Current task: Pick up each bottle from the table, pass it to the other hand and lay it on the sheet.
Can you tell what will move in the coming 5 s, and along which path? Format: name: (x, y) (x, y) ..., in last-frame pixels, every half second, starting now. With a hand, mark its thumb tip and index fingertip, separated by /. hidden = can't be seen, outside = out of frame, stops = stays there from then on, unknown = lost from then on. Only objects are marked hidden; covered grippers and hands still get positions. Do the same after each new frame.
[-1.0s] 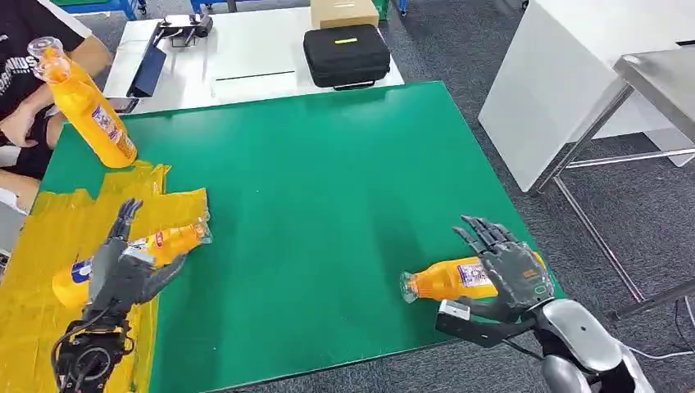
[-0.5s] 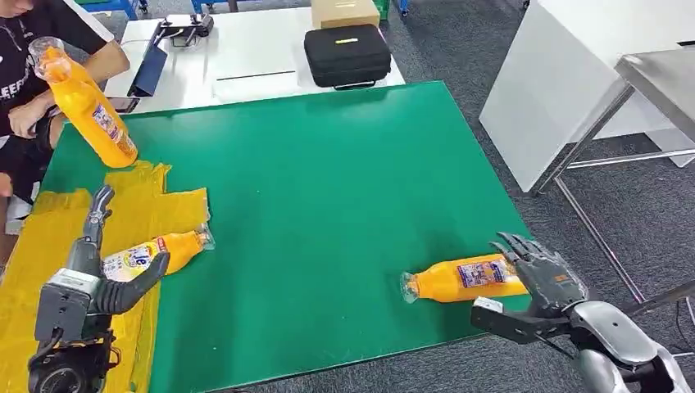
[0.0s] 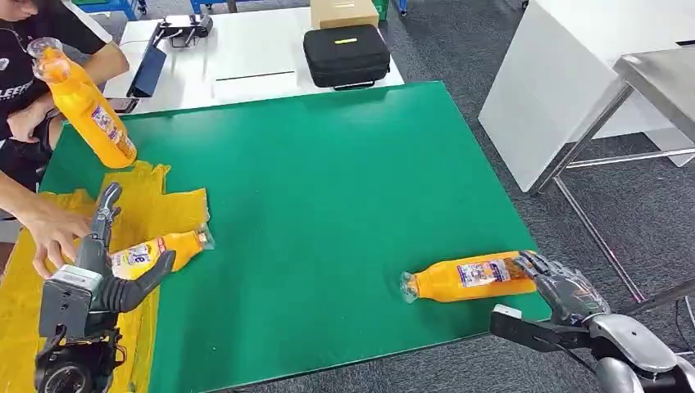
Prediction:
orange juice bottle: (474, 278) (472, 278) (471, 278) (466, 277) (469, 279) (464, 269) (459, 258) (442, 240) (430, 205) (416, 186) (379, 175)
orange juice bottle: (134, 262) (82, 200) (30, 138) (38, 124) (38, 124) (39, 126) (40, 129) (39, 128) stops
left robot hand: (172, 252)/(117, 185) (178, 250)/(124, 183) (184, 248)/(130, 181) (185, 248)/(132, 183) (187, 249)/(136, 187) (196, 247)/(149, 188) (205, 245)/(162, 190) (205, 247)/(165, 193) (213, 251)/(184, 193) (242, 260)/(231, 186) (255, 259)/(256, 177)
right robot hand: (507, 316)/(514, 259) (500, 310)/(509, 253) (492, 304)/(504, 248) (476, 296)/(486, 235) (480, 301)/(492, 249) (471, 291)/(488, 244) (463, 282)/(484, 240) (451, 271)/(470, 230) (433, 249)/(454, 206) (399, 233)/(440, 198) (358, 227)/(401, 193)
human hand on the left: (94, 232)/(79, 262) (64, 180)/(64, 214) (33, 127)/(49, 166) (13, 117)/(28, 135) outside outside outside outside outside outside outside

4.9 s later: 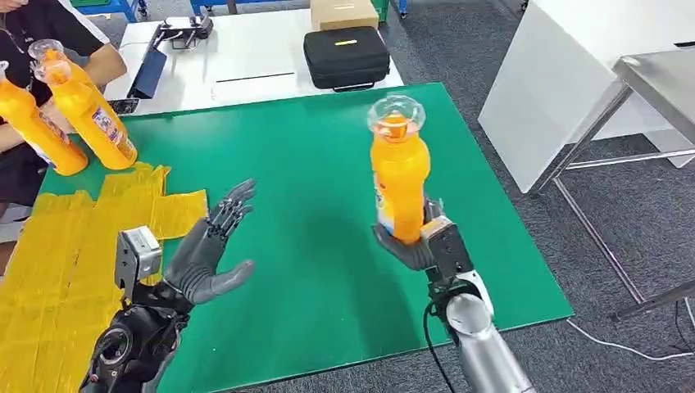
orange juice bottle: (400, 176) (295, 169) (257, 199) (249, 203) (246, 203) (210, 207) (160, 214) (103, 224) (109, 224) (131, 222) (149, 220)
left robot hand: (252, 263)/(253, 181) (269, 245)/(266, 158) (269, 234)/(269, 151) (272, 230)/(263, 145) (272, 230)/(270, 171) (241, 224)/(223, 183) (198, 225)/(173, 188) (149, 238)/(138, 191) (150, 236)/(142, 187) (163, 230)/(155, 181) (174, 225)/(165, 177)
right robot hand: (376, 227)/(420, 195) (288, 229)/(325, 182) (262, 256)/(289, 201) (250, 268)/(282, 212) (246, 271)/(281, 216) (283, 262)/(311, 192) (348, 264)/(360, 176) (439, 286)/(426, 180) (461, 294)/(442, 183) (465, 298)/(444, 185) (469, 301)/(446, 187)

